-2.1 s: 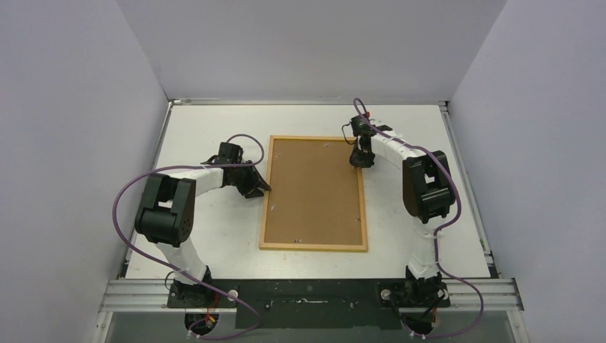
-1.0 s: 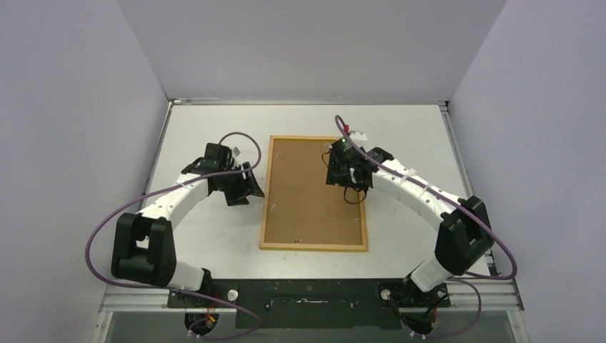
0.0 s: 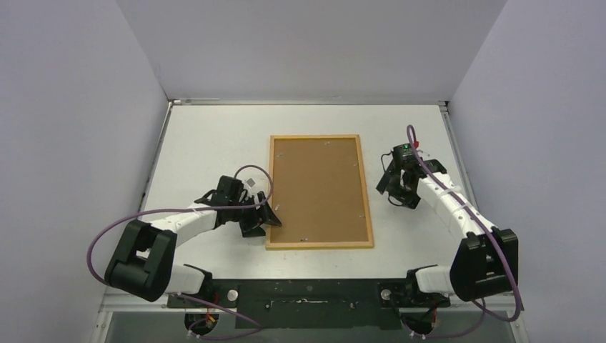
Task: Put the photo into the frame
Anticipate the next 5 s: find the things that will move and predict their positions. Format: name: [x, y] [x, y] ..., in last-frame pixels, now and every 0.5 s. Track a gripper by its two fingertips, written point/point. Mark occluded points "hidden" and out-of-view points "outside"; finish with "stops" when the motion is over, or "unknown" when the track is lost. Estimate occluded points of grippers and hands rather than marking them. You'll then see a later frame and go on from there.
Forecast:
wooden picture frame: [317, 190] [321, 188] [314, 180] [307, 175] stops
robot's left gripper: [268, 233]/[280, 225] [275, 232]/[287, 225] [279, 229]/[290, 222] [277, 226]/[290, 220] [264, 217]/[280, 212] [267, 220]/[283, 215] [270, 222]/[280, 219] stops
robot's right gripper: [382, 193]/[400, 203] [376, 196]/[387, 203] [367, 179]/[379, 184] [354, 170]/[369, 175] [364, 176]/[387, 186] [331, 210]/[354, 221] [309, 220]/[327, 228] [308, 220]/[326, 230] [314, 220]/[327, 228] [317, 224]/[326, 228] [318, 224]/[325, 228]

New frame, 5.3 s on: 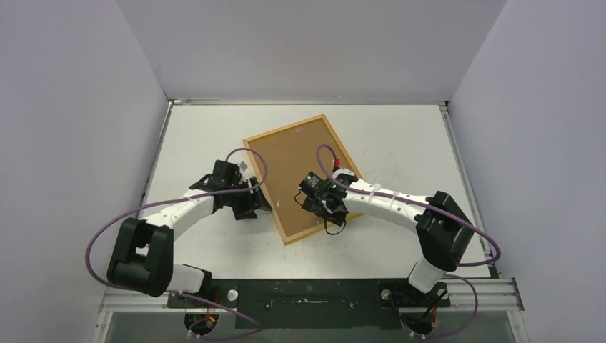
robot's left gripper: [259, 216]/[271, 210] [250, 191]/[260, 182] [255, 193]/[262, 185] [259, 191]/[263, 187] [260, 191]/[263, 187] [260, 191]/[263, 187] [260, 191]/[263, 187] [260, 191]/[263, 187] [258, 189]/[262, 185] [245, 163]/[255, 155] [238, 155]/[259, 148]
robot's right gripper: [311, 210]/[329, 219] [282, 189]/[296, 191] [285, 202]/[297, 201] [284, 202]/[294, 200] [282, 202]/[292, 201] [278, 202]/[291, 200] [277, 202]/[291, 199] [275, 203]/[289, 200] [278, 197]/[293, 196] [316, 149]/[332, 152] [340, 152]/[363, 155]

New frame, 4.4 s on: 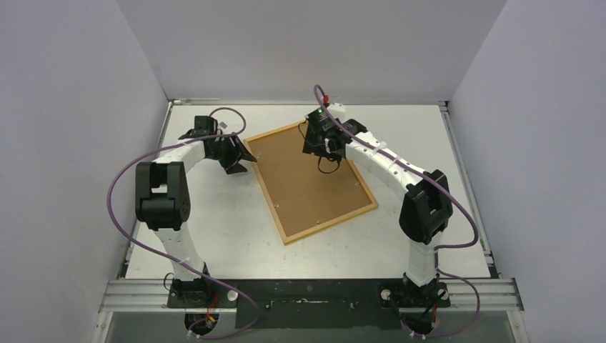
robot's left gripper: [248, 168]/[256, 161] [237, 152]/[257, 145] [242, 157]/[261, 152] [247, 157]/[262, 153] [248, 156]/[262, 153] [251, 156]/[259, 154] stops
robot's right gripper: [309, 151]/[325, 154] [339, 153]/[361, 155] [339, 157]/[360, 162] [335, 159]/[354, 165] stops

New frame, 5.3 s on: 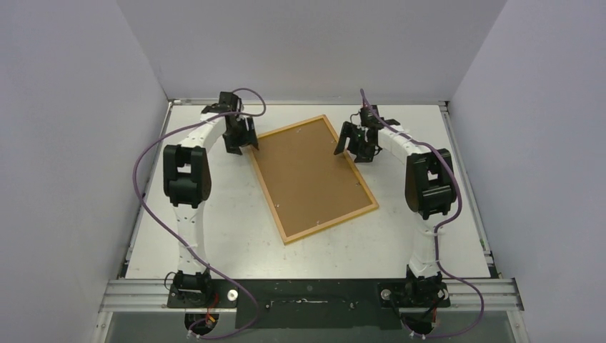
wooden picture frame: [308, 175] [308, 175] [308, 175] [310, 188] [319, 205] stops
robot's left gripper: [243, 152]/[257, 148] [248, 114]/[264, 111] [262, 123]/[273, 119] [272, 140]/[278, 138] [282, 155]/[288, 153] [282, 159]/[287, 157] stops
robot's right gripper: [335, 153]/[352, 160] [332, 139]/[348, 148] [332, 144]/[349, 152] [334, 156]/[350, 164] [334, 175]/[351, 179] [317, 155]/[327, 158] [305, 155]/[310, 157] [305, 157]/[310, 159] [303, 156]/[308, 158] stops

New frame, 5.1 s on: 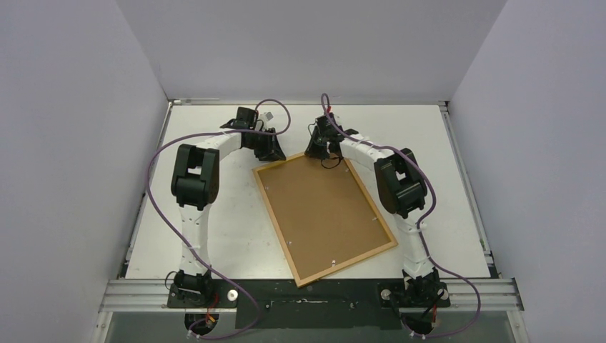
robot's left gripper: [281, 159]/[285, 158] [280, 160]/[285, 158] [280, 159]/[284, 158] [279, 160]/[284, 158] [278, 160]/[283, 158] [279, 160]/[283, 158] [279, 160]/[283, 158] [278, 160]/[282, 158] [268, 142]/[272, 140] [226, 144]/[240, 135] [196, 162]/[218, 148]
robot's right gripper: [306, 152]/[309, 153] [305, 149]/[311, 151] [310, 146]/[319, 145] [306, 158]/[315, 155] [307, 154]/[316, 151] [308, 154]/[315, 152] [309, 154]/[314, 153] [308, 153]/[313, 153] [304, 144]/[312, 144] [301, 162]/[319, 158] [264, 218]/[281, 205]

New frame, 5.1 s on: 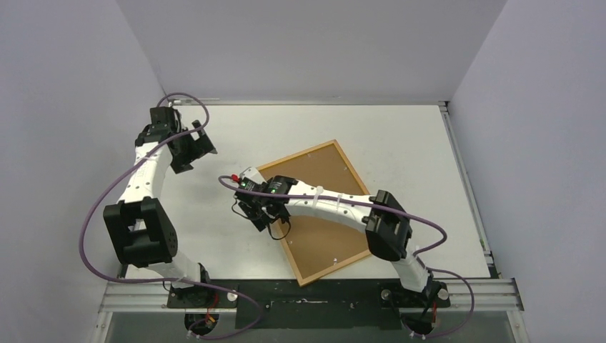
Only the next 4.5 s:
wooden picture frame: [321, 208] [321, 208] [321, 208] [321, 208] [324, 195] [326, 180] [329, 172] stops
robot's left gripper: [194, 165]/[216, 151] [196, 167]/[216, 152] [200, 167]/[219, 151] [201, 170]/[220, 154] [200, 170]/[219, 154] [226, 190]/[238, 173] [273, 188]/[281, 179] [287, 187]/[292, 180] [289, 186]/[294, 179] [290, 181]/[291, 179]
robot's right gripper: [264, 221]/[280, 208] [271, 231]/[281, 223] [274, 228]/[280, 224] [275, 228]/[277, 227] [278, 211]/[281, 210] [277, 179]/[280, 178] [282, 167]/[285, 168] [283, 166]/[285, 166] [283, 164]/[285, 165] [282, 159]/[285, 160]

